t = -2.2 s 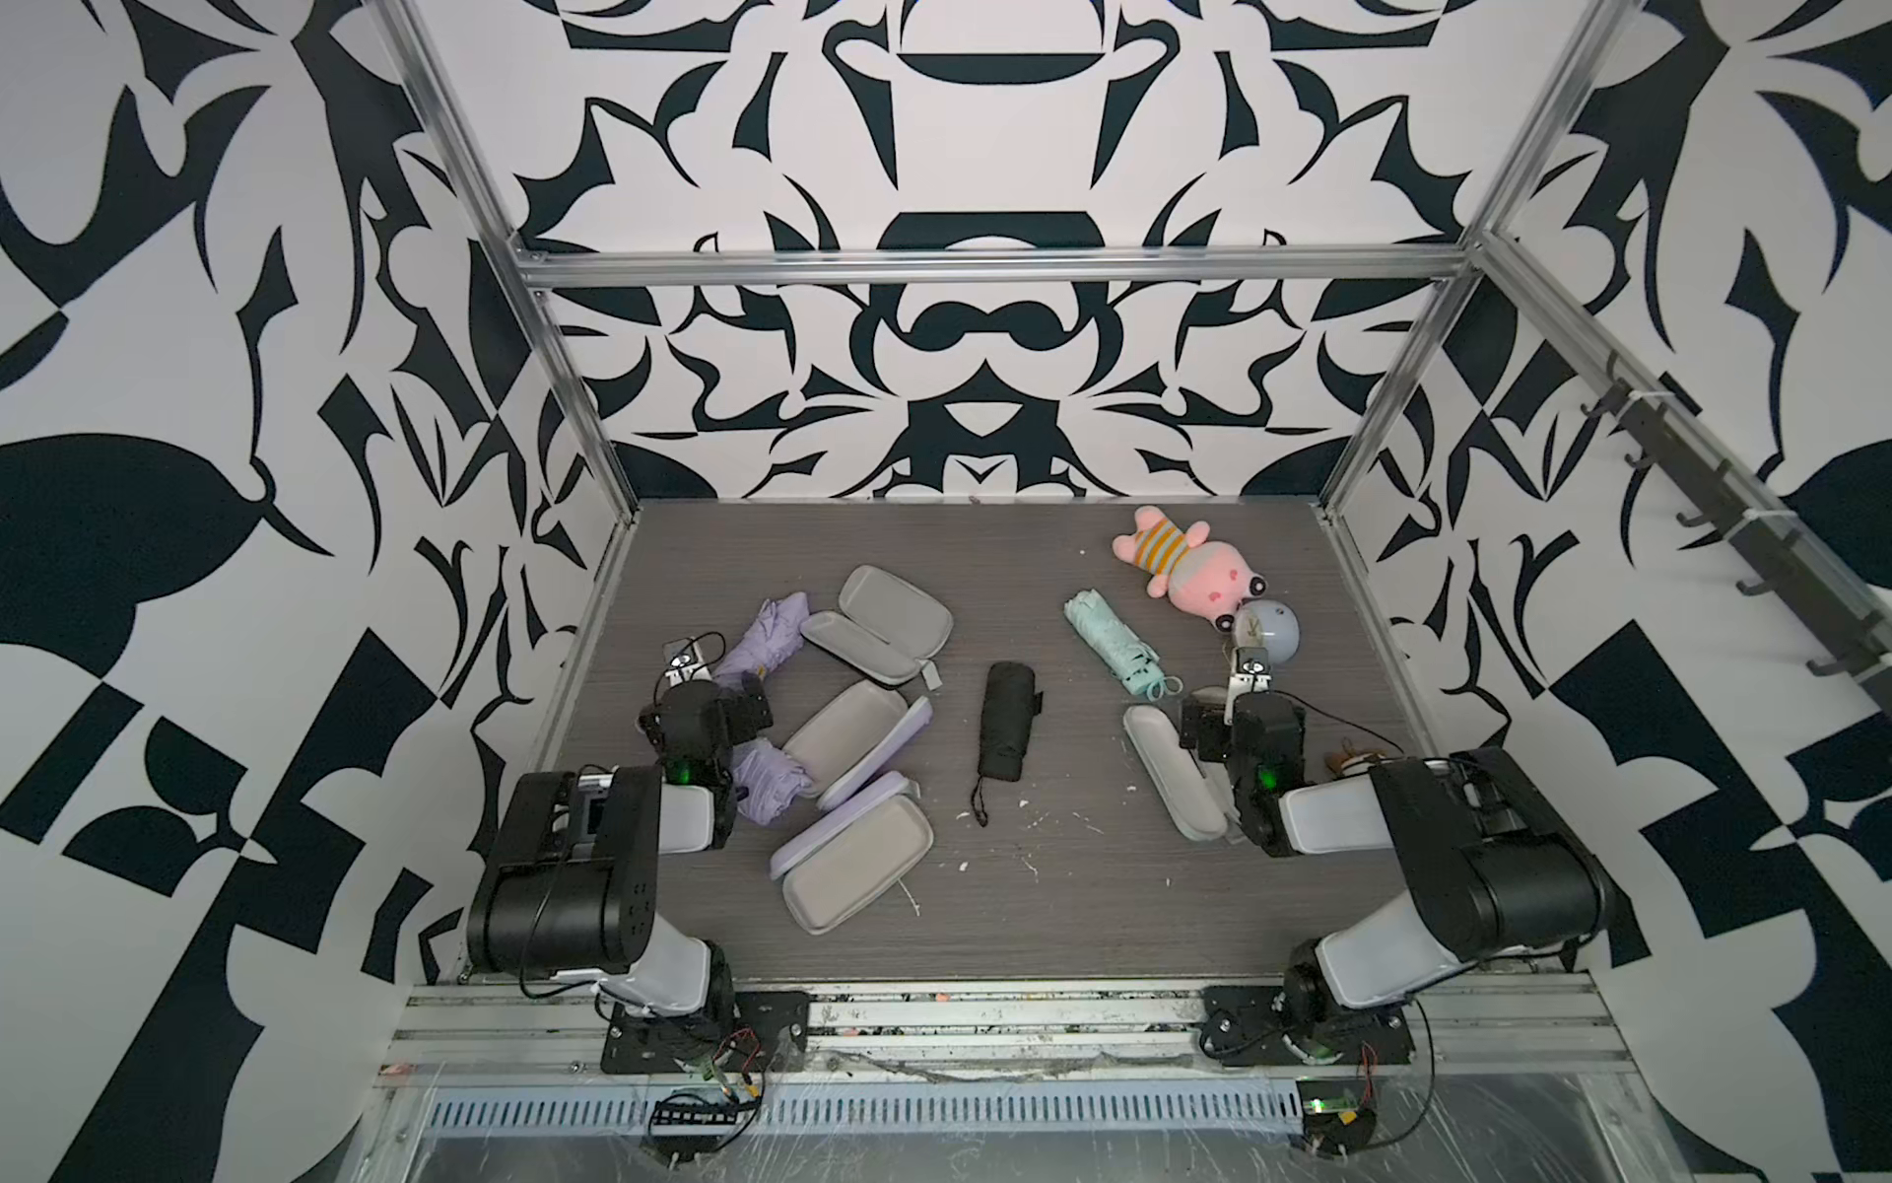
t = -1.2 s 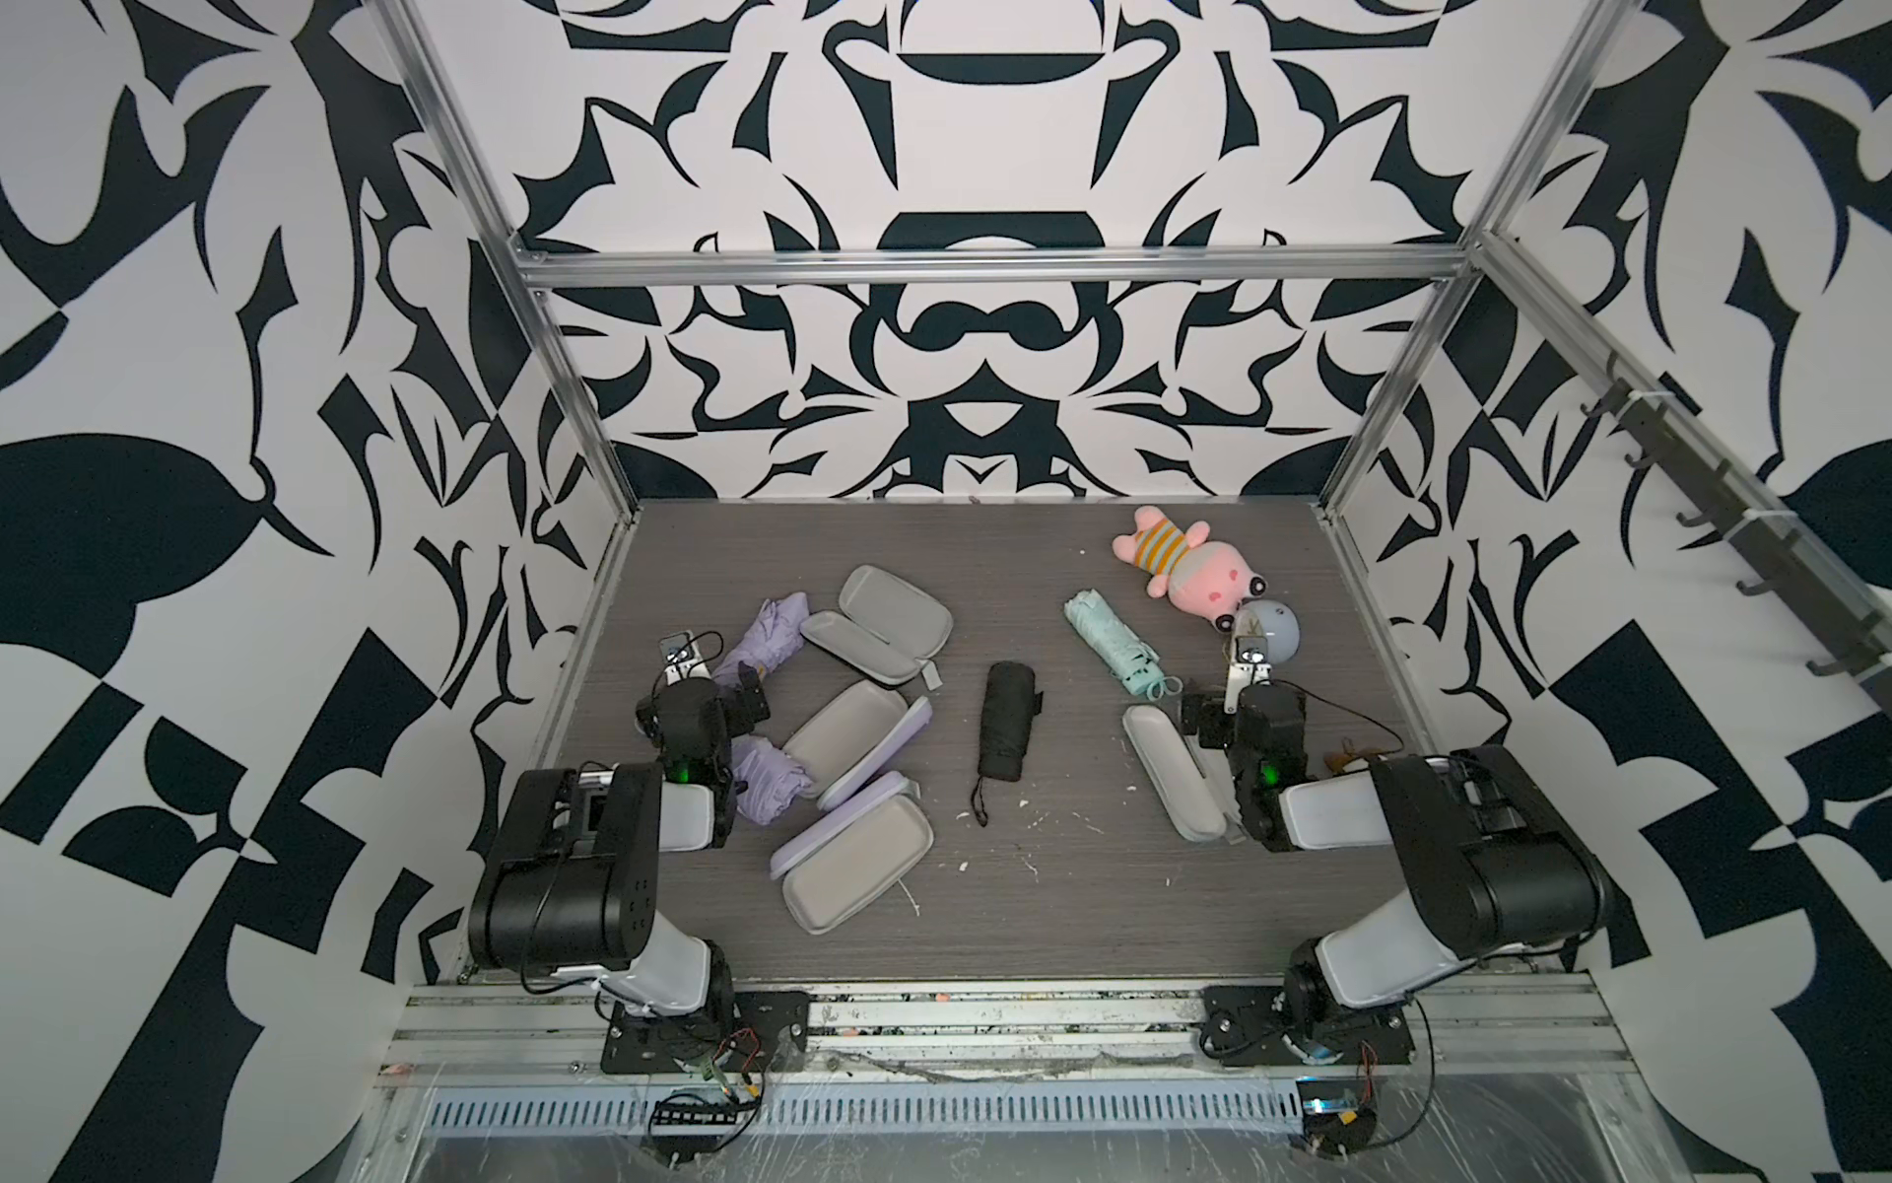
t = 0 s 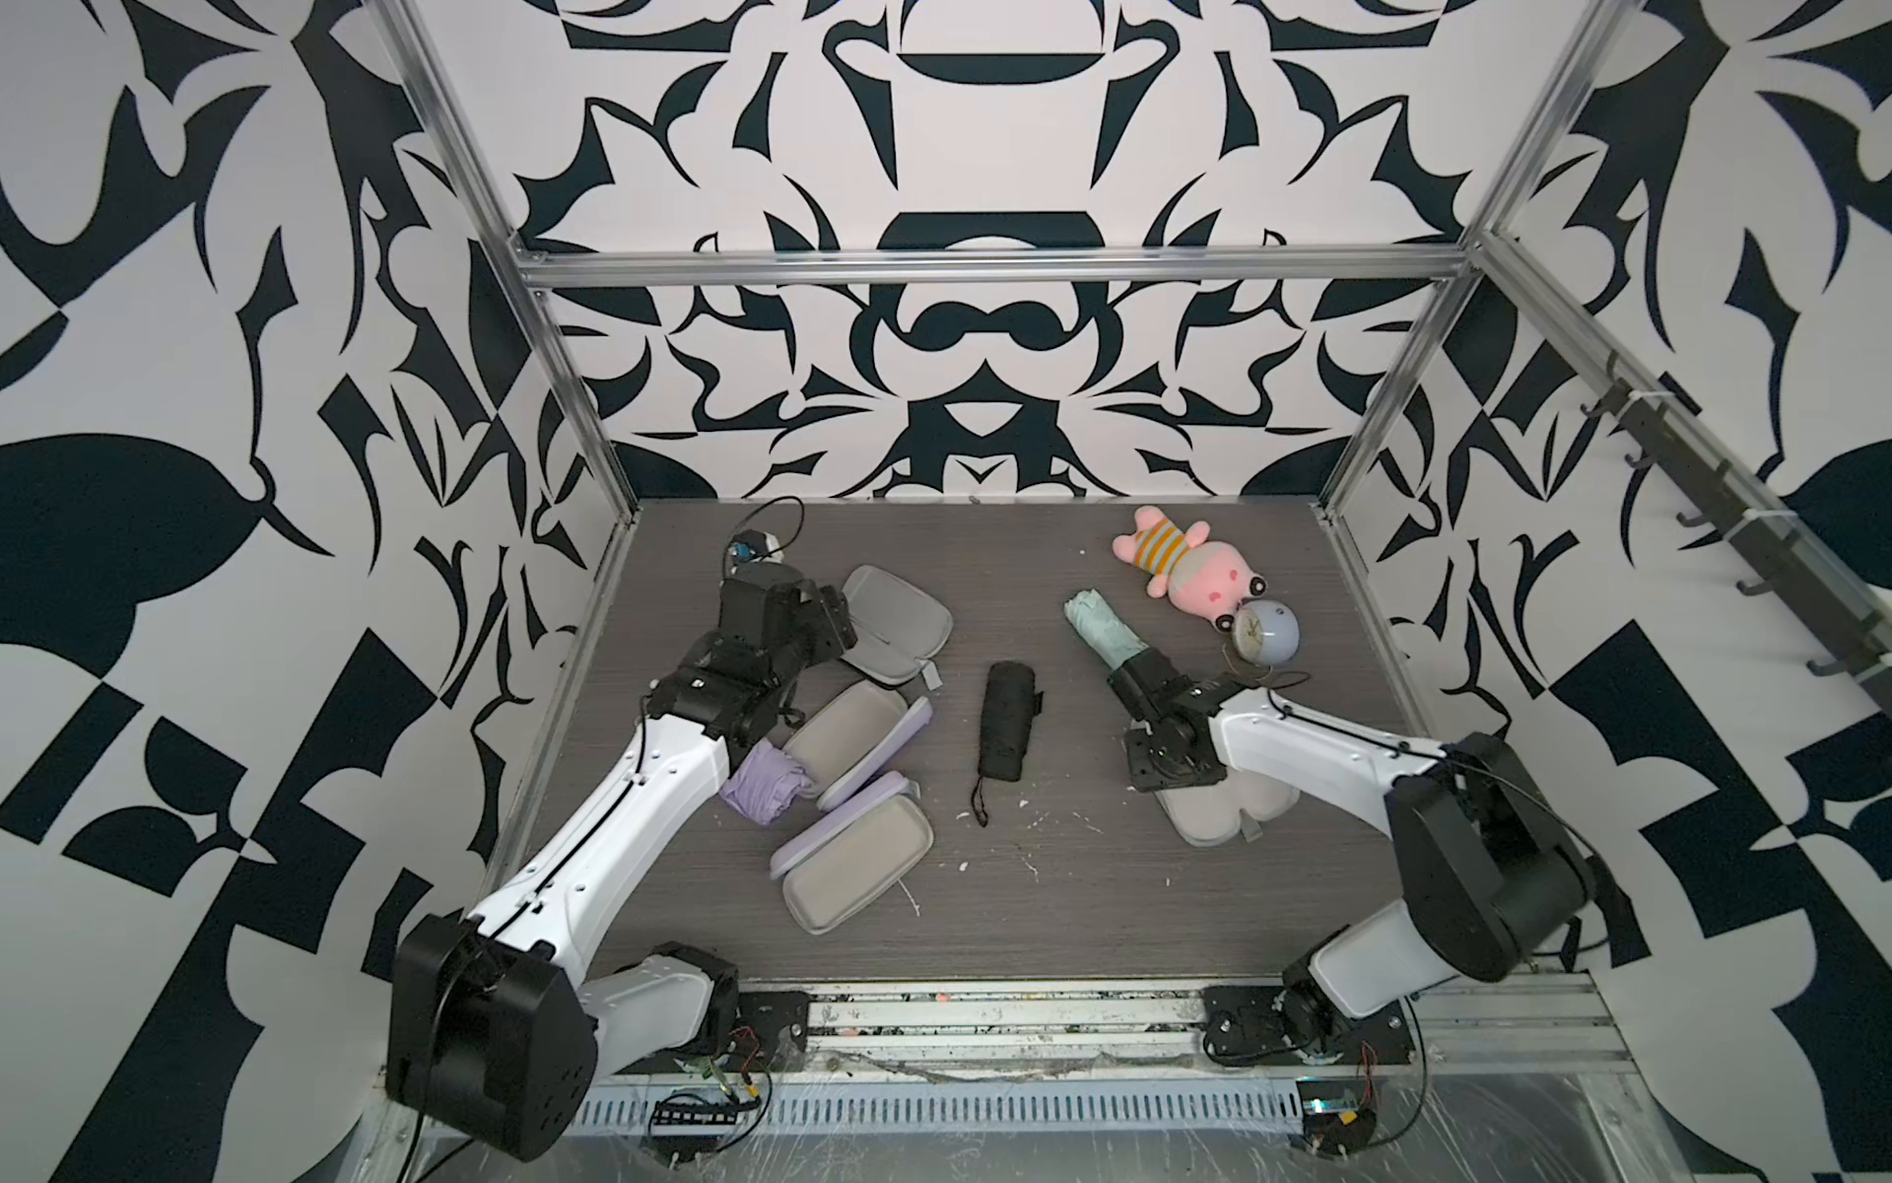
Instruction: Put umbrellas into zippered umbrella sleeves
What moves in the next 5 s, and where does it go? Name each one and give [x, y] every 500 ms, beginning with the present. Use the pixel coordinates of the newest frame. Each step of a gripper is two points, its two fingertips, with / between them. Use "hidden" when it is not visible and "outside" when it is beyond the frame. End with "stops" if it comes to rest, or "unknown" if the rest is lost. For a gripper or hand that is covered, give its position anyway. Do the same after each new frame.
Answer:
mint green folded umbrella: [1115, 642] [1115, 642] [1115, 642] [1115, 642] [1115, 619] [1125, 683] [1141, 777] [1149, 803] stops
mint green zippered case: [1206, 769] [1172, 776] [1141, 783] [1112, 788] [1107, 791] [1112, 799] [1112, 802] [1109, 800] [1107, 801] [1103, 801] [1123, 801]
robot's left gripper: [789, 617]/[840, 598] [853, 621]/[892, 608] [896, 656]/[942, 639] [992, 751]/[1037, 736] [1031, 758]/[1061, 746] [1039, 762]/[1054, 755] [1040, 763]/[1042, 763] [1036, 751]/[1037, 750] [1028, 745]/[1030, 744] [1024, 767]/[1066, 738] [1075, 784]/[1114, 755]
robot's right gripper: [1144, 773]/[1178, 771] [1126, 777]/[1127, 777] [1045, 696]/[1095, 697] [1079, 655]/[1138, 646] [1089, 611]/[1108, 608] [1050, 633]/[1074, 630] [1134, 727]/[1159, 730] [1139, 768]/[1164, 769] [1084, 757]/[1143, 761] [1115, 729]/[1178, 755] [1136, 774]/[1179, 818]

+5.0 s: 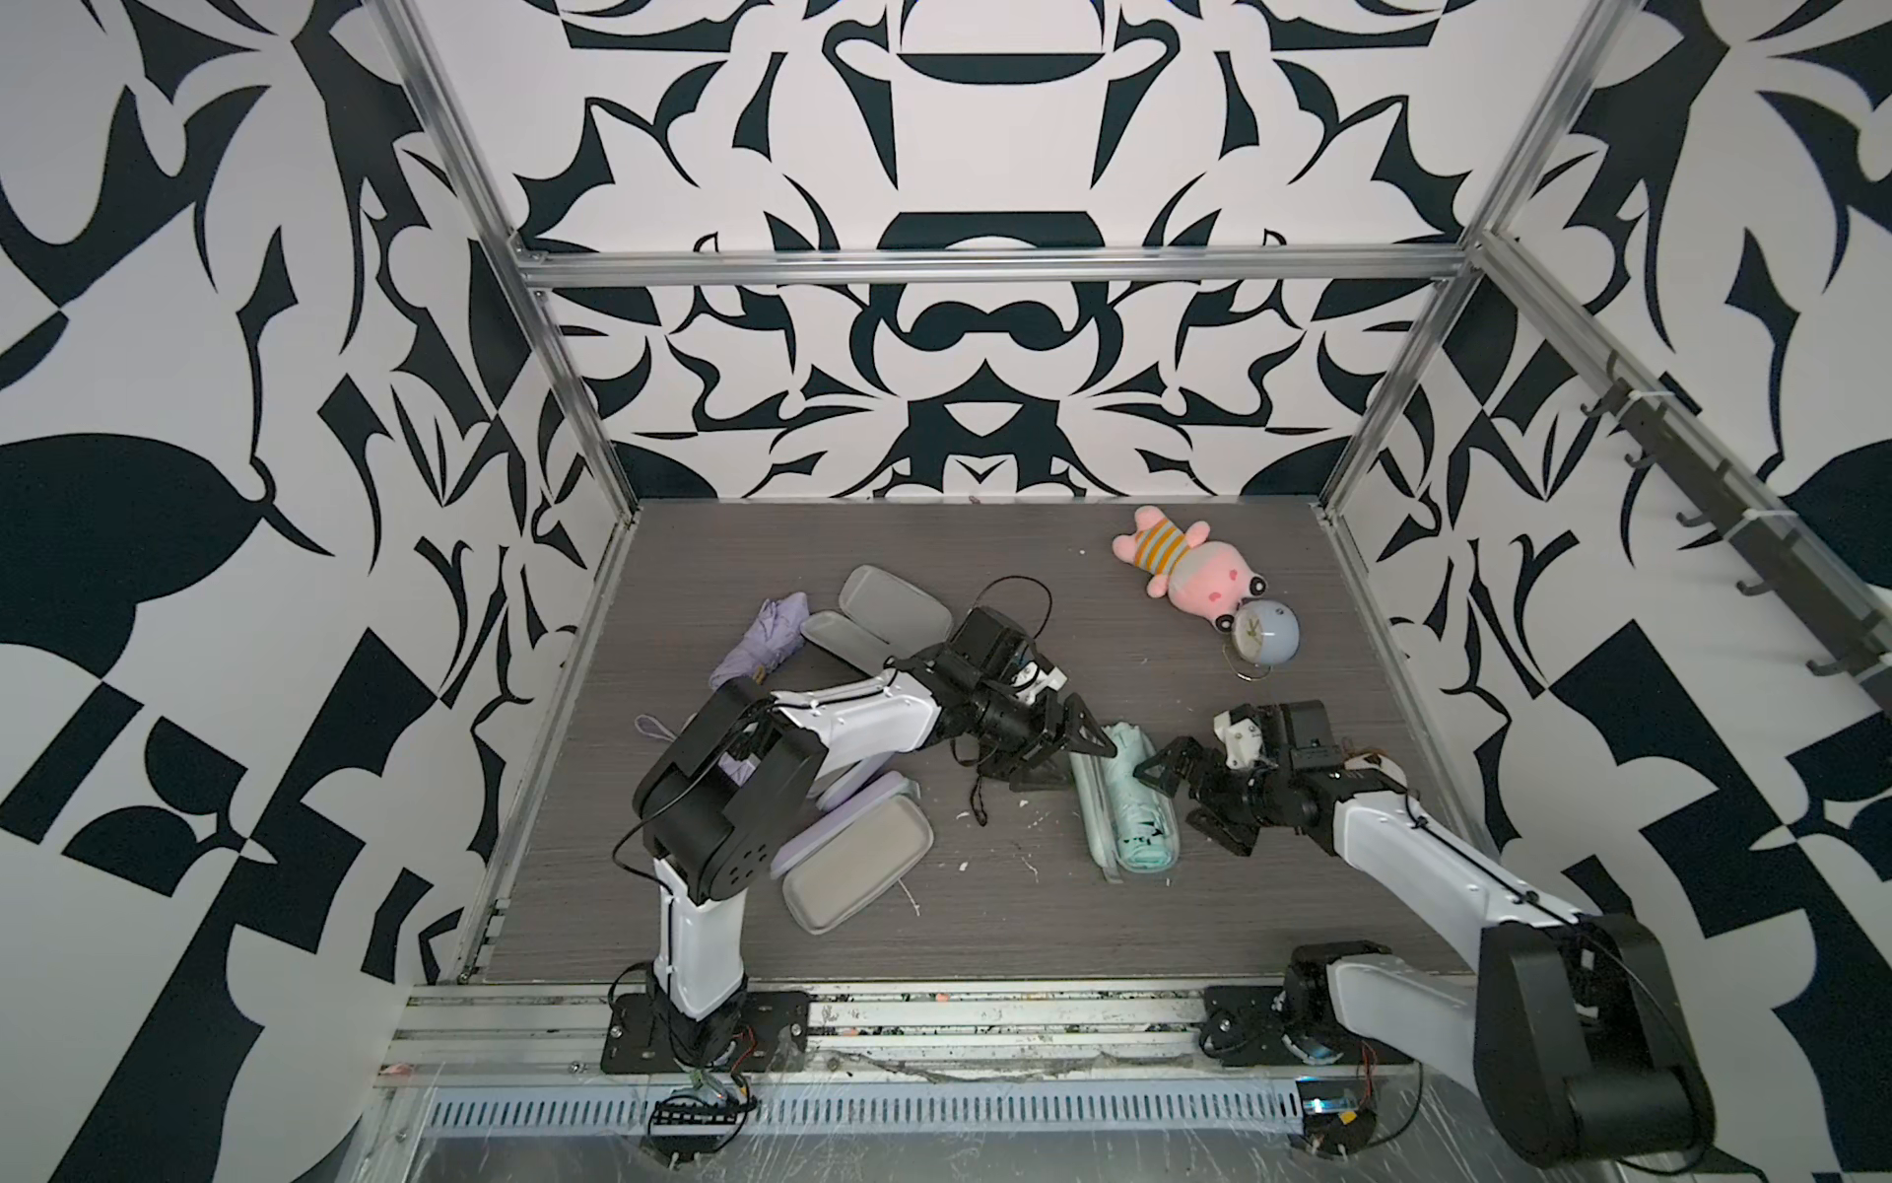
mint green zippered case: [1123, 801] [1130, 798] [1132, 791] [1133, 790] [1135, 790] [1129, 787] [1119, 767] [1096, 730] [1064, 683] [1057, 677] [1066, 662]
robot's left gripper: [1075, 784]/[1114, 755] [1090, 784]/[1117, 761] [1095, 776]/[1124, 751] [1103, 771]/[1128, 745] [1105, 778]/[1122, 761] [1087, 781]/[1110, 758] [1060, 766]/[1097, 724] [1078, 738]/[1104, 710] [1062, 658]/[1069, 648] [1075, 662]/[1081, 655] [1049, 652]/[1063, 636]
robot's right gripper: [1136, 774]/[1179, 818] [1130, 767]/[1158, 811] [1136, 768]/[1162, 813] [1144, 762]/[1162, 808] [1137, 777]/[1166, 821] [1127, 796]/[1141, 809] [1126, 790]/[1129, 793] [1099, 764]/[1100, 767] [1116, 694]/[1121, 715] [1075, 635]/[1082, 651] [1079, 610]/[1080, 614]

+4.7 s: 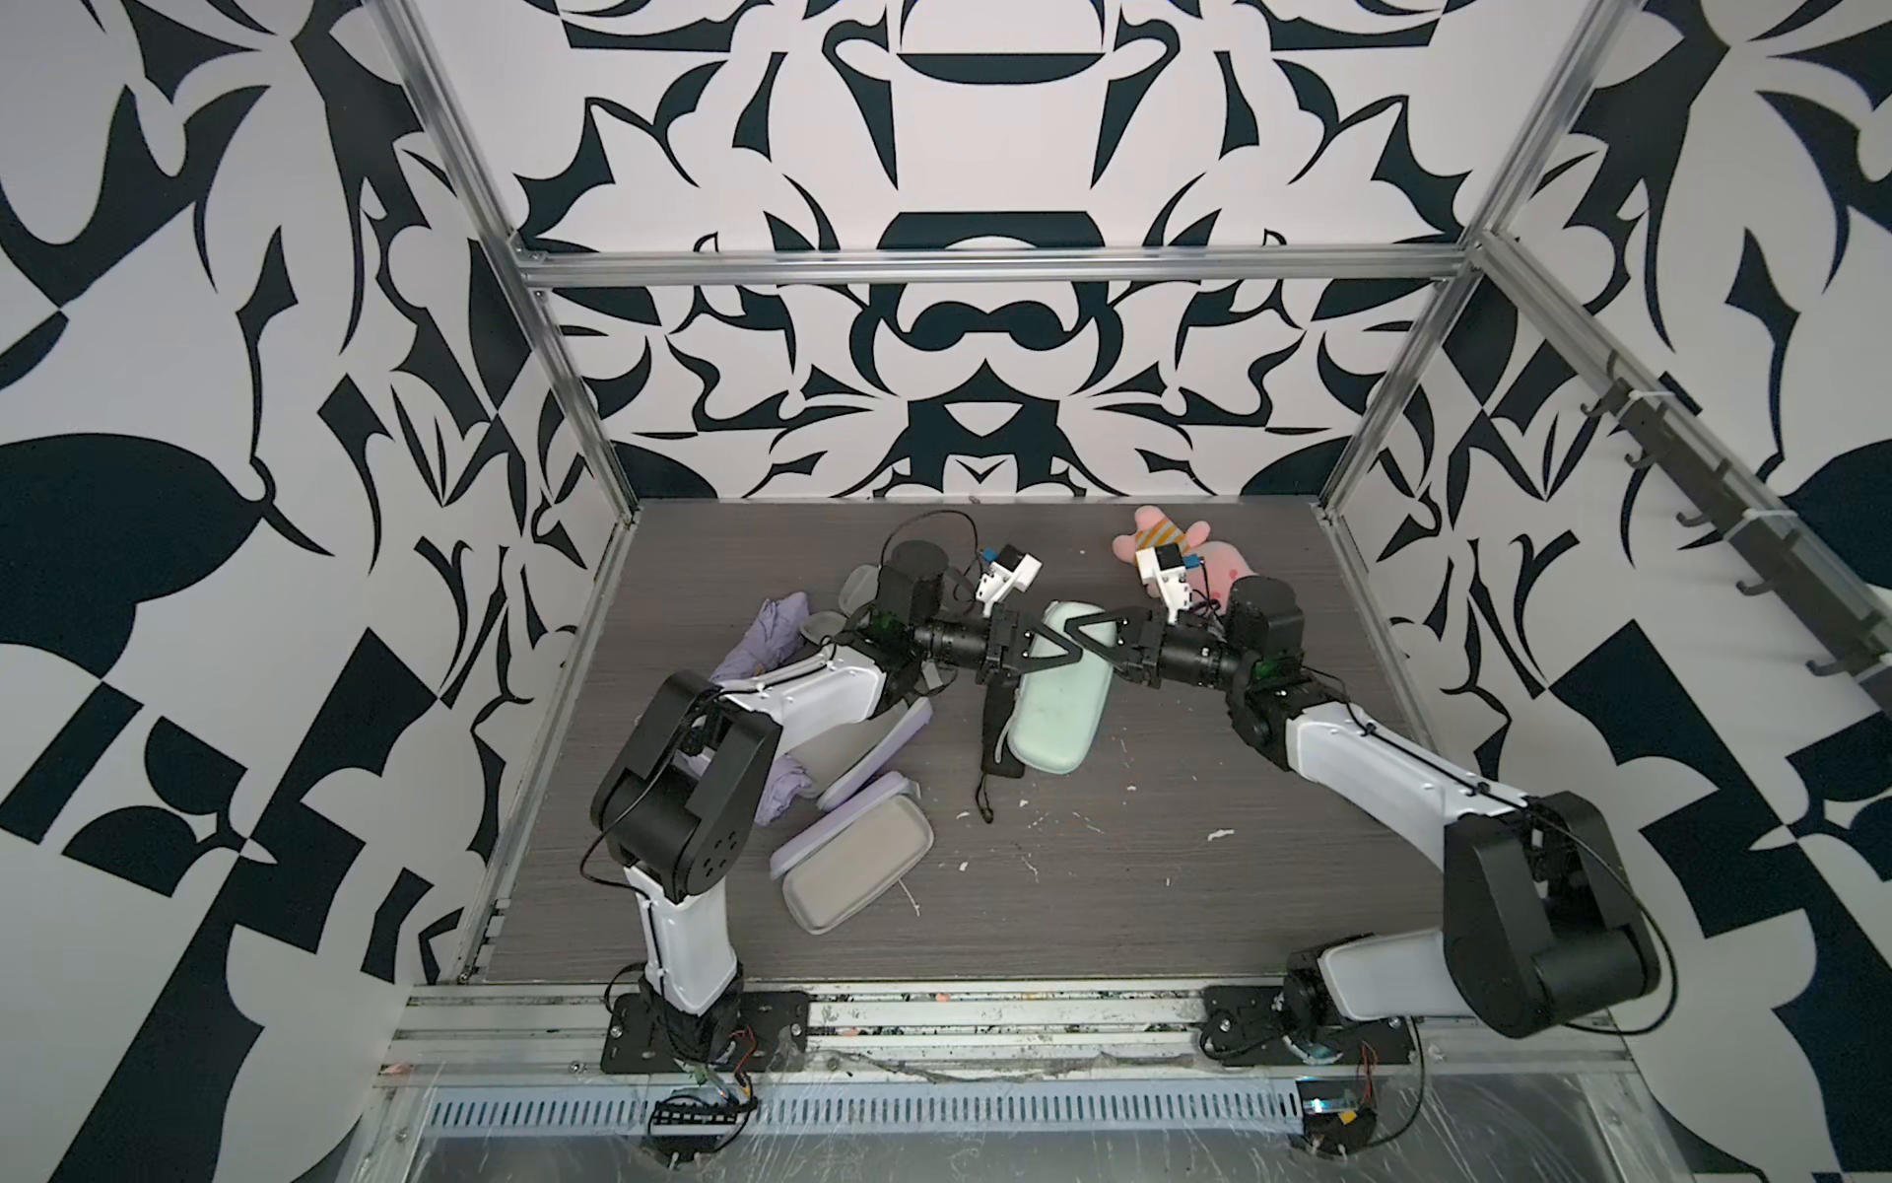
mint green zippered case: [1061, 686] [1070, 646] [1041, 620] [1020, 636] [1035, 683] [1028, 698] stops
robot's left gripper: [1076, 665]/[1083, 658] [1031, 680]/[1043, 660] [1046, 649]/[1050, 641] [988, 632]/[1008, 650] [994, 703]/[1003, 731] [992, 702]/[1001, 731] [988, 711]/[996, 740] [996, 708]/[1004, 738] [992, 714]/[1000, 743] [991, 703]/[1002, 730] [1003, 698]/[1012, 726]
robot's right gripper: [1073, 632]/[1075, 638] [1095, 594]/[1096, 599] [1098, 586]/[1098, 592] [1129, 621]/[1152, 630] [1038, 714]/[1063, 697] [1019, 707]/[1040, 697] [1014, 707]/[1032, 700] [1024, 718]/[1041, 711] [1017, 722]/[1032, 715] [1014, 731]/[1024, 727] [1026, 729]/[1039, 723]

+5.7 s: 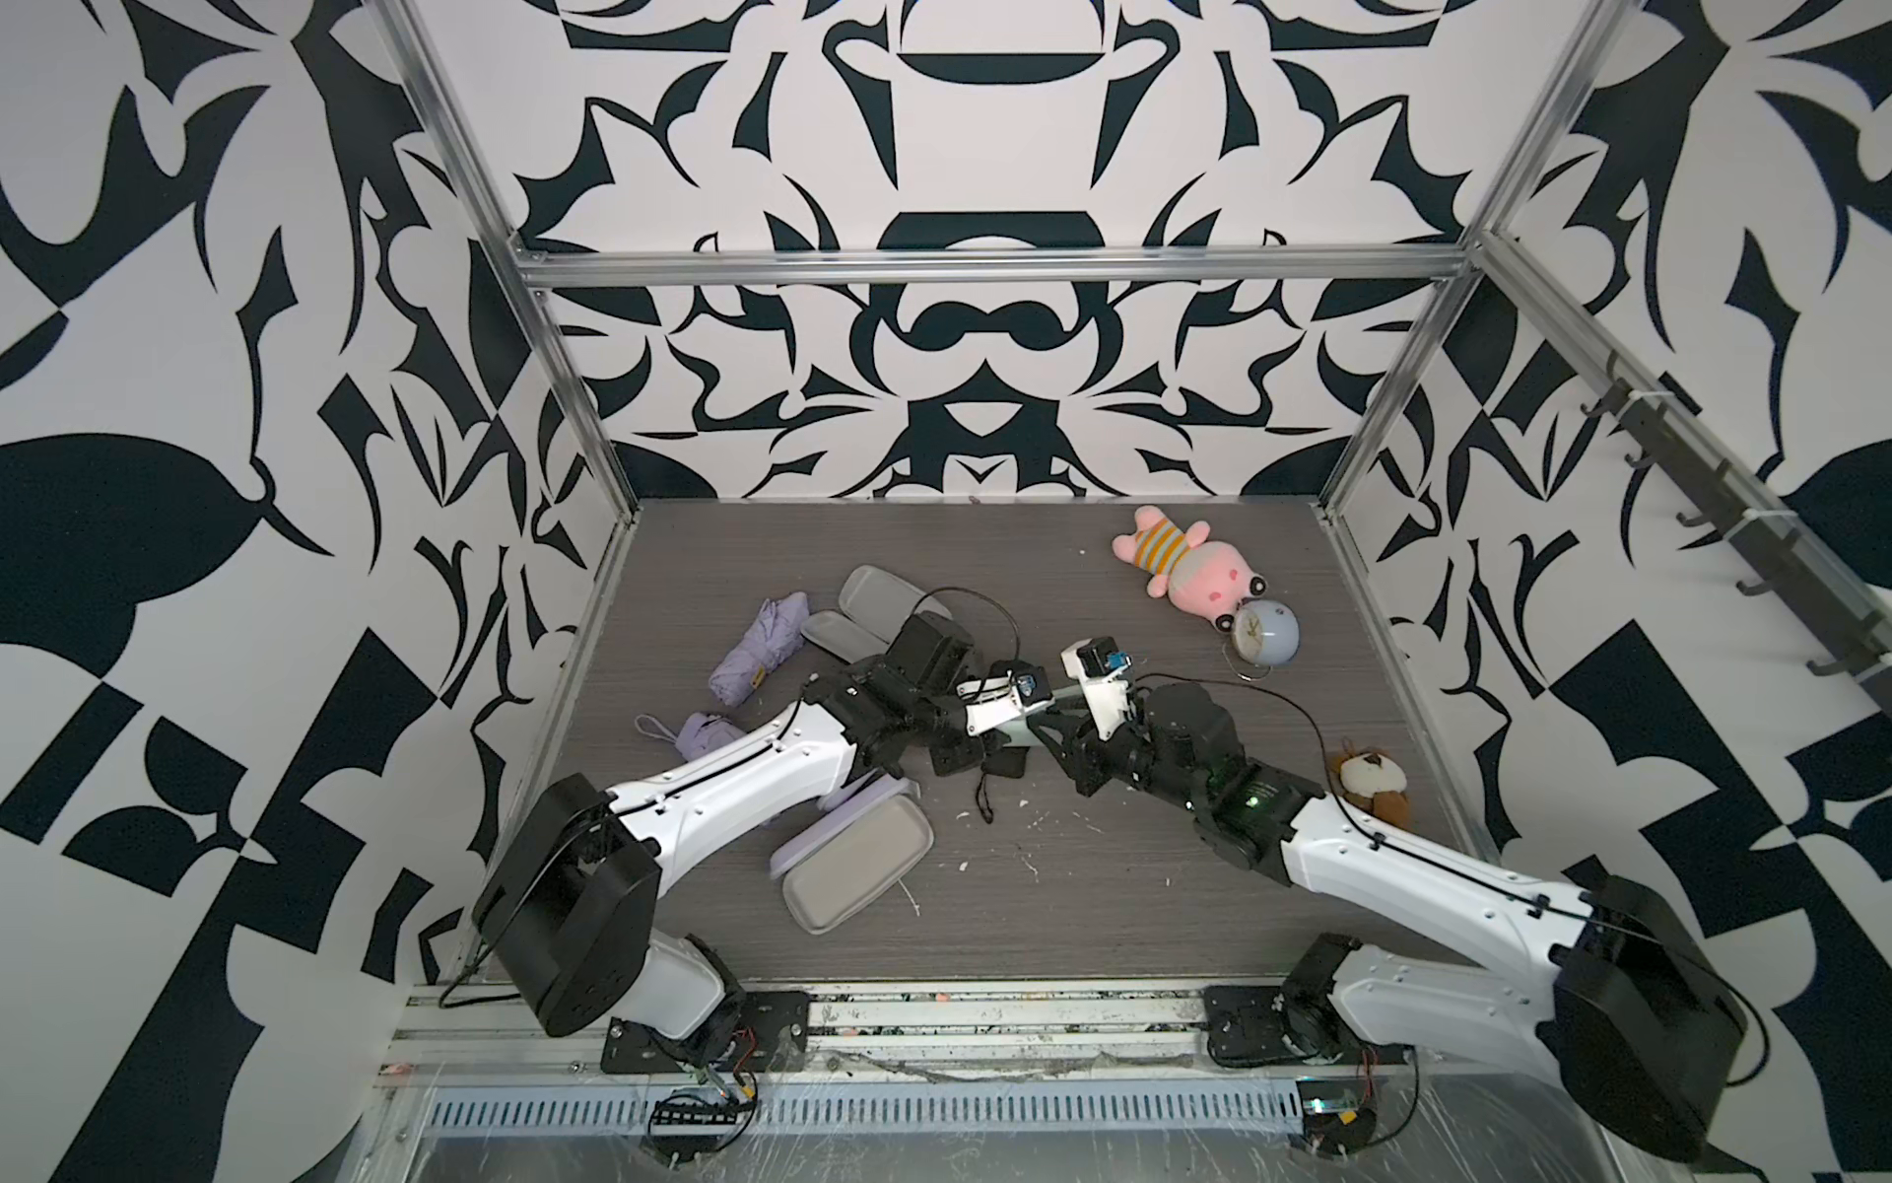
mint green zippered case: [1035, 713] [1032, 710] [1029, 707] [1011, 692] [1017, 710] [1025, 719] [1018, 692] [1016, 656] [1001, 643] [985, 624] [977, 604]
robot's left gripper: [1001, 711]/[1009, 739] [991, 711]/[1000, 738] [980, 702]/[988, 730] [964, 687]/[970, 717] [968, 704]/[973, 734] [986, 708]/[989, 739] [976, 688]/[985, 731] [909, 581]/[951, 575] [966, 613]/[991, 596] [986, 590]/[989, 586] [974, 566]/[981, 563]
robot's right gripper: [1028, 722]/[1043, 711] [1019, 716]/[1026, 711] [1036, 706]/[1036, 706] [1093, 692]/[1097, 690] [1047, 738]/[1094, 687] [1032, 739]/[1066, 673] [1031, 747]/[1034, 735] [1027, 714]/[1033, 709] [1006, 688]/[1010, 689] [1004, 665]/[1009, 670] [1007, 723]/[1027, 705]

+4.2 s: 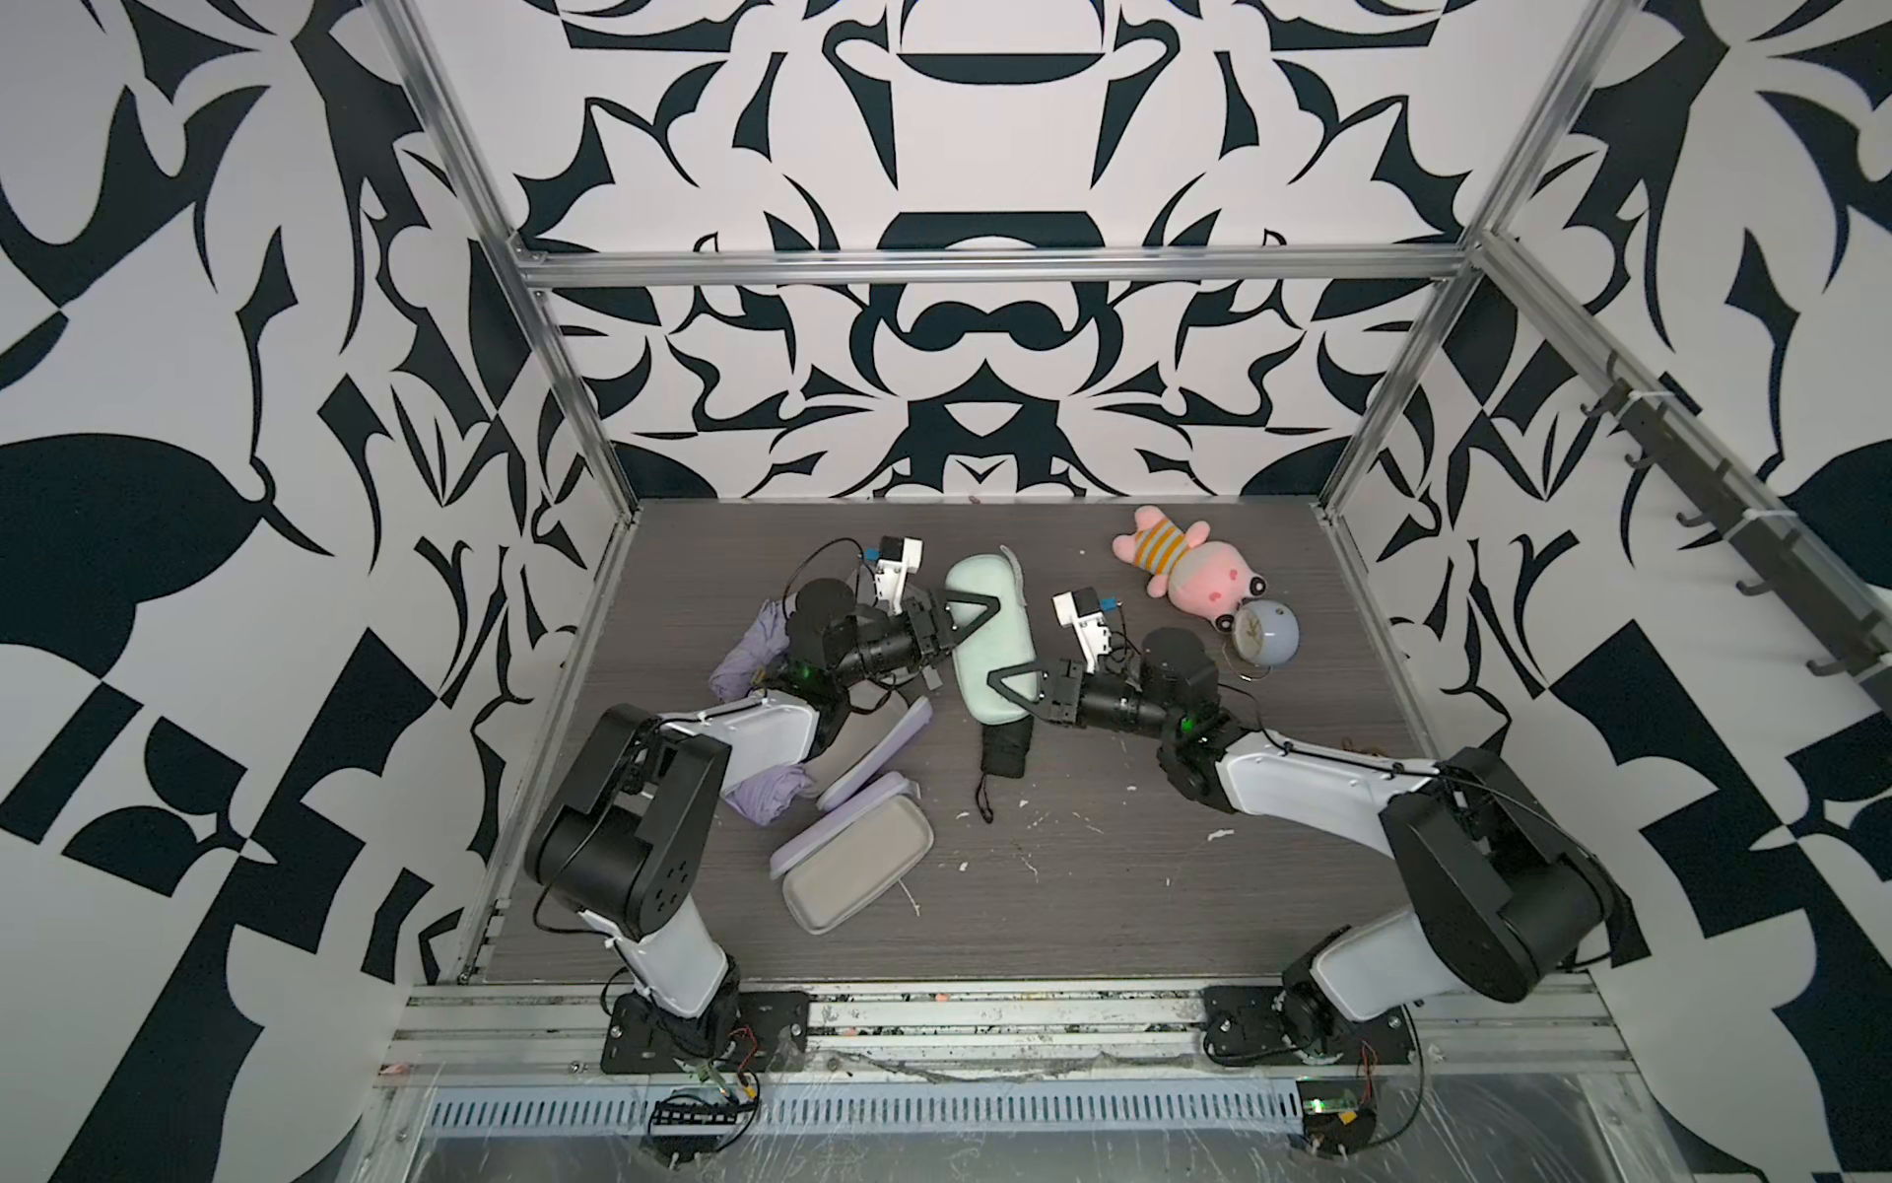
mint green zippered case: [990, 636] [982, 616] [977, 603] [984, 618] [987, 623] [987, 620] [984, 616] [970, 604] [955, 592] [953, 586] [1002, 591]
robot's left gripper: [985, 622]/[1000, 606] [962, 572]/[968, 567] [980, 576]/[987, 573] [991, 591]/[999, 588] [999, 597]/[1007, 595] [1001, 604]/[1011, 603] [991, 588]/[1003, 585] [976, 599]/[988, 591] [955, 595]/[965, 584] [934, 569]/[939, 557] [973, 581]/[981, 562]
robot's right gripper: [994, 682]/[996, 684] [1044, 663]/[1056, 659] [1009, 717]/[1032, 696] [1021, 692]/[1040, 672] [1014, 678]/[1029, 661] [1016, 672]/[1016, 671] [1007, 708]/[1007, 708] [984, 716]/[984, 716] [967, 694]/[978, 690] [1034, 643]/[1062, 665] [1018, 610]/[1024, 625]

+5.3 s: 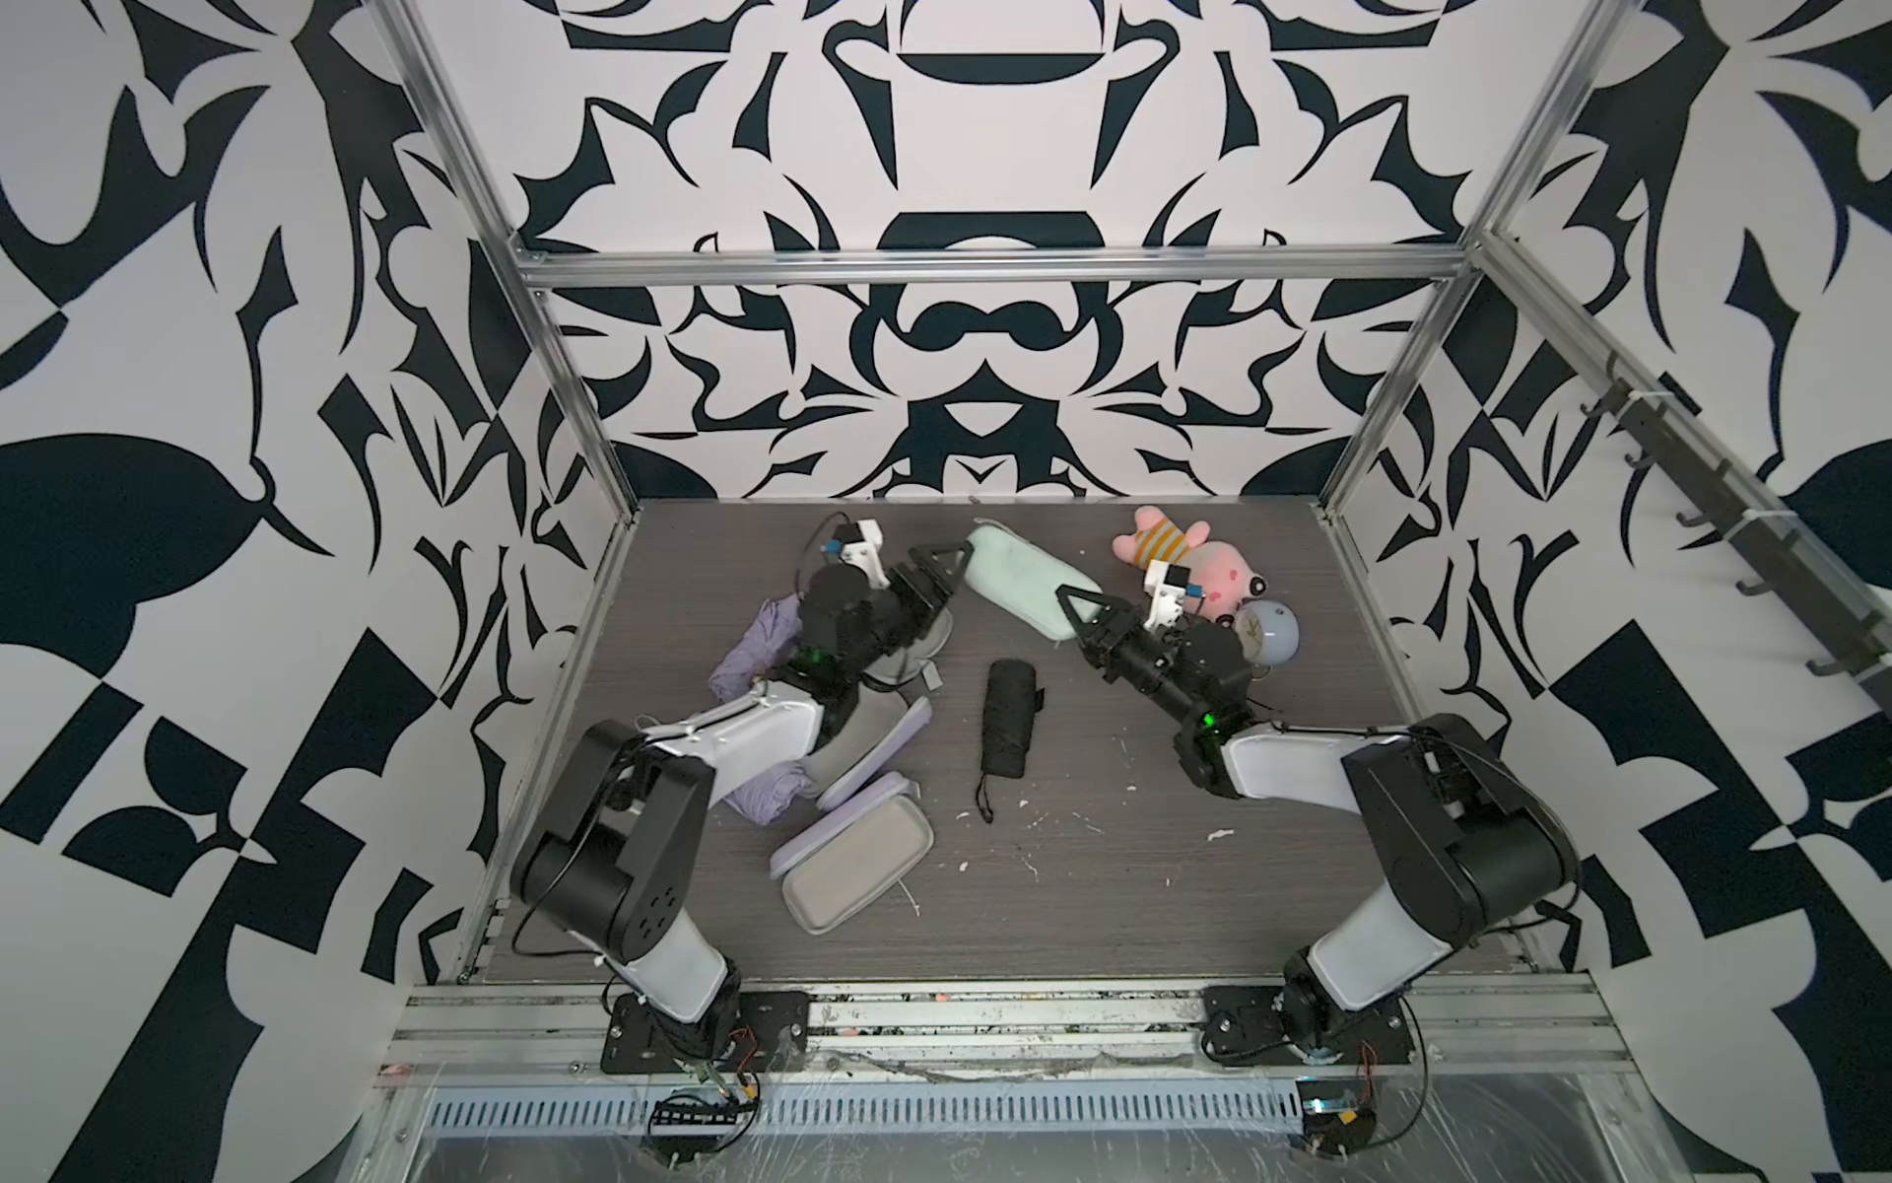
mint green zippered case: [1032, 583] [1026, 615] [1007, 630] [1003, 615] [998, 602] [1009, 611] [1009, 610] [1018, 602] [1035, 602] [1030, 586] [1061, 600]
robot's left gripper: [948, 580]/[969, 546] [942, 626]/[971, 595] [983, 641]/[998, 620] [967, 611]/[973, 594] [976, 605]/[982, 588] [987, 612]/[993, 595] [986, 612]/[993, 595] [991, 609]/[998, 592] [1004, 612]/[1010, 595] [1010, 593]/[1013, 576] [1027, 631]/[1036, 600]
robot's right gripper: [1065, 594]/[1066, 600] [1073, 617]/[1074, 624] [1048, 631]/[1049, 639] [1087, 648]/[1094, 665] [1057, 682]/[1077, 673] [1065, 651]/[1086, 642] [1067, 636]/[1069, 634] [1001, 670]/[1001, 670] [960, 670]/[974, 661] [1078, 599]/[1100, 621] [1074, 589]/[1077, 597]

